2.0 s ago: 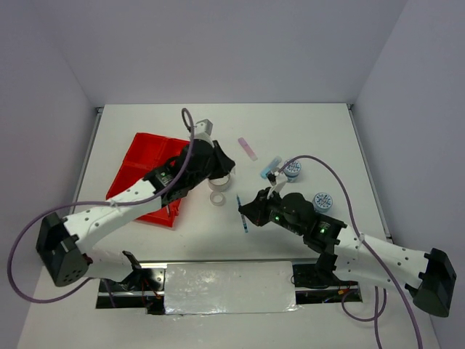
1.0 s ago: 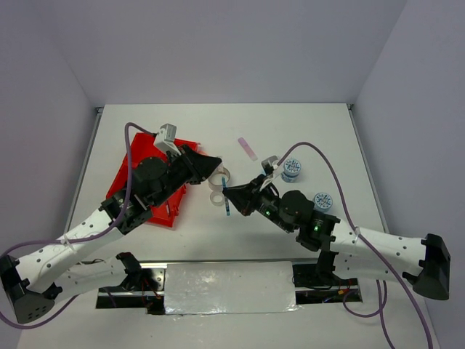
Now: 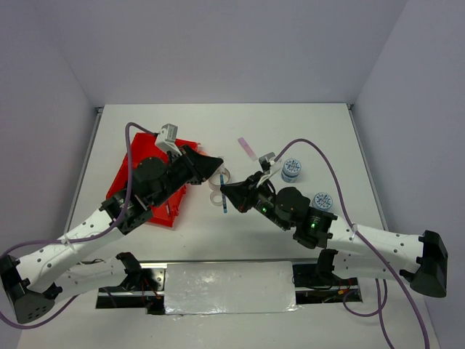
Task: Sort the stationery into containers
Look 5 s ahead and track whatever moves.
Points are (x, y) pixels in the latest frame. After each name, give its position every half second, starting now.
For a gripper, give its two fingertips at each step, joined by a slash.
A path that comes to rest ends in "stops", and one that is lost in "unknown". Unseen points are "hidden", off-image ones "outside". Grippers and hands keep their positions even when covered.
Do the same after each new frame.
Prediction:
blue pen: (223, 193) (225, 192) (226, 191) (225, 189) (225, 185) (226, 181) (227, 176) (225, 178) (227, 177) (225, 180) (224, 183)
robot's left gripper: (220, 160)/(221, 159) (221, 159)/(223, 159) (221, 160)/(223, 160) (222, 160)/(224, 160) (222, 157)/(224, 158) (223, 157)/(226, 158) (223, 162)/(230, 167) (225, 163)/(230, 167) (230, 166)/(231, 168) (229, 170)/(230, 172) (228, 175)/(230, 177)
robot's right gripper: (222, 186)/(223, 185) (224, 184)/(225, 184) (224, 183)/(225, 183) (224, 181)/(225, 180) (224, 178)/(225, 177) (225, 174)/(226, 174) (226, 171)/(228, 170) (223, 175)/(225, 174) (226, 174)/(227, 173) (218, 182)/(223, 177) (216, 187)/(217, 186)

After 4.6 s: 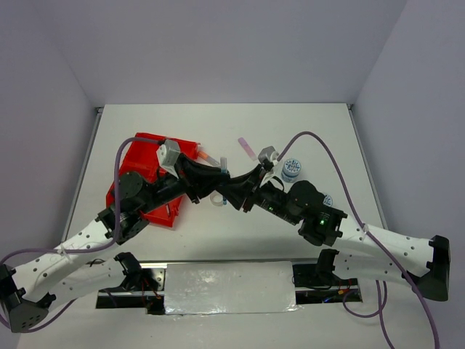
blue pen: (225, 182) (224, 184) (224, 185) (223, 186) (221, 188) (221, 188) (223, 186) (223, 184) (220, 180) (207, 172) (172, 166)
clear pen cap: (224, 164) (224, 166) (224, 168) (222, 168) (219, 170) (218, 171) hidden hidden hidden (202, 153) (171, 150)
robot's left gripper: (228, 172)/(229, 174) (228, 175)/(231, 180) (229, 178)/(232, 184) (225, 170)/(233, 194) (222, 158)/(232, 174) (225, 164)/(229, 170) (231, 166)/(232, 169) (230, 167)/(232, 170) (227, 168)/(228, 170) (193, 162)/(211, 169) (97, 171)/(121, 159)
robot's right gripper: (216, 185)/(220, 181) (216, 188)/(217, 186) (217, 189)/(218, 187) (216, 189)/(217, 188) (214, 192)/(215, 191) (214, 193)/(215, 192) (216, 191)/(217, 189) (218, 187)/(220, 186) (215, 184)/(217, 182) (202, 178)/(203, 176) (163, 168)/(164, 168)

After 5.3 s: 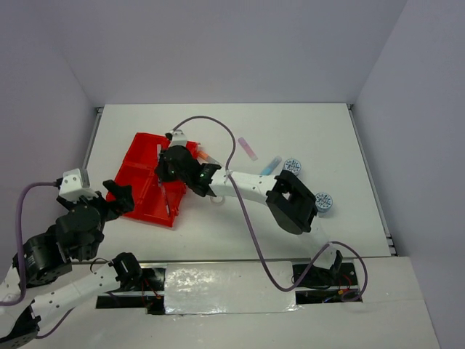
blue pen: (159, 166) (157, 184) (163, 196) stops
clear pen cap: (159, 151) (155, 169) hidden (166, 188) (166, 188) hidden hidden hidden (163, 187) stops
round blue patterned jar: (291, 169) (291, 169) (291, 169) (291, 169) (291, 169) (291, 170) (288, 169) (266, 153) (207, 149) (175, 147) (171, 144)
robot's left gripper: (102, 191)/(130, 184) (103, 191)/(131, 185) (107, 190)/(136, 185) (107, 189)/(136, 184) (126, 182)/(154, 177) (144, 182)/(170, 180) (146, 184)/(172, 183) (145, 182)/(170, 181) (130, 181)/(156, 176) stops
robot's right gripper: (156, 171)/(158, 171) (156, 190)/(157, 189) (153, 196)/(165, 193) (165, 174)/(182, 169) (243, 170)/(268, 171) (282, 165)/(305, 170) (282, 166)/(303, 169) (274, 158)/(292, 160) (185, 144)/(201, 141) (172, 149)/(188, 143) (168, 149)/(183, 142)

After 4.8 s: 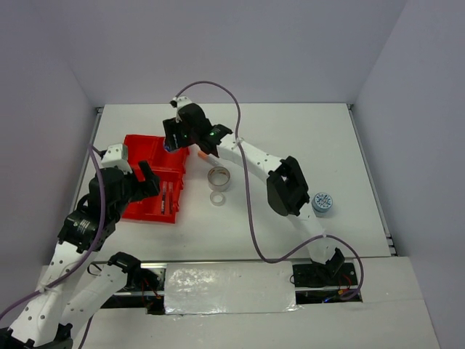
round blue patterned jar: (171, 144) hidden (174, 161) stops
round blue patterned jar: (321, 204) (321, 204) (321, 204) (321, 204) (321, 204) (321, 204) (321, 204) (316, 204) (242, 162) (197, 143) (188, 143)
orange highlighter: (210, 159) hidden hidden hidden (222, 162) stops
robot's left gripper: (132, 181)/(158, 177) (134, 181)/(159, 177) (134, 181)/(160, 177) (134, 180)/(160, 176) (121, 185)/(147, 177) (122, 185)/(148, 176) (126, 184)/(151, 177) (126, 183)/(151, 176) (124, 182)/(149, 175) (125, 181)/(150, 175) (127, 180)/(152, 174)
robot's right gripper: (166, 143)/(181, 137) (173, 164)/(187, 157) (167, 160)/(182, 153) (160, 155)/(180, 146) (258, 138)/(284, 140) (304, 182)/(328, 192) (317, 192)/(338, 206) (313, 195)/(329, 205) (254, 162)/(271, 167) (185, 134)/(201, 133) (182, 140)/(197, 137)

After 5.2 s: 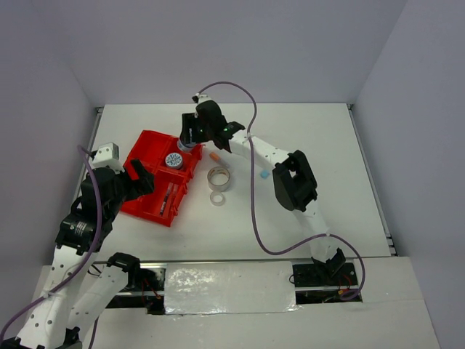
orange highlighter: (222, 162) (222, 162) (222, 162) (222, 162) (222, 162) (223, 162) (226, 160) (236, 160) (216, 156) (204, 159) (183, 157)
robot's left gripper: (127, 180)/(152, 174) (127, 180)/(153, 174) (130, 180)/(155, 174) (149, 175)/(173, 170) (164, 160)/(190, 157) (155, 172)/(181, 168) (154, 173)/(180, 170) (173, 169)/(196, 167) (195, 159)/(213, 157) (201, 156)/(207, 156) (160, 138)/(164, 136)
robot's right gripper: (181, 138)/(196, 136) (176, 141)/(196, 138) (188, 136)/(209, 133) (242, 140)/(264, 142) (224, 154)/(235, 151) (217, 165)/(227, 160) (226, 163)/(231, 161) (236, 162)/(241, 160) (214, 162)/(219, 159) (203, 169)/(207, 166) (216, 169)/(233, 164)

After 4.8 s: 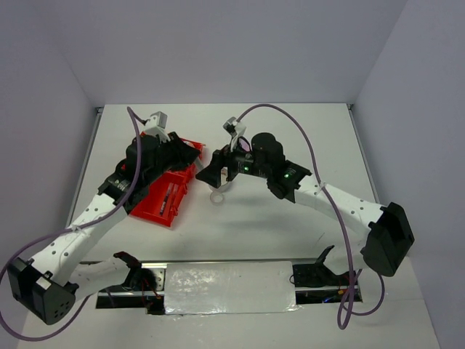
orange highlighter: (195, 160) (167, 154) (148, 150) (149, 151) (149, 151) hidden hidden hidden (149, 151) stops
blue highlighter: hidden hidden hidden hidden (271, 167) (271, 168) (260, 166) (231, 160) (214, 162) (165, 148) (152, 148)
robot's left gripper: (194, 151)/(198, 150) (138, 131)/(142, 128) (130, 136)/(144, 128) (124, 139)/(145, 126) (133, 138)/(156, 126) (147, 148)/(171, 140) (158, 150)/(182, 144) (204, 157)/(221, 153) (219, 156)/(220, 156) (148, 136)/(151, 135) (139, 133)/(141, 131)
robot's right gripper: (197, 174)/(212, 162) (226, 177)/(243, 175) (229, 173)/(247, 169) (245, 173)/(267, 176) (257, 179)/(278, 187) (260, 164)/(278, 171) (266, 175)/(271, 176) (226, 166)/(231, 165) (214, 173)/(221, 169) (219, 175)/(237, 170) (218, 178)/(236, 172)

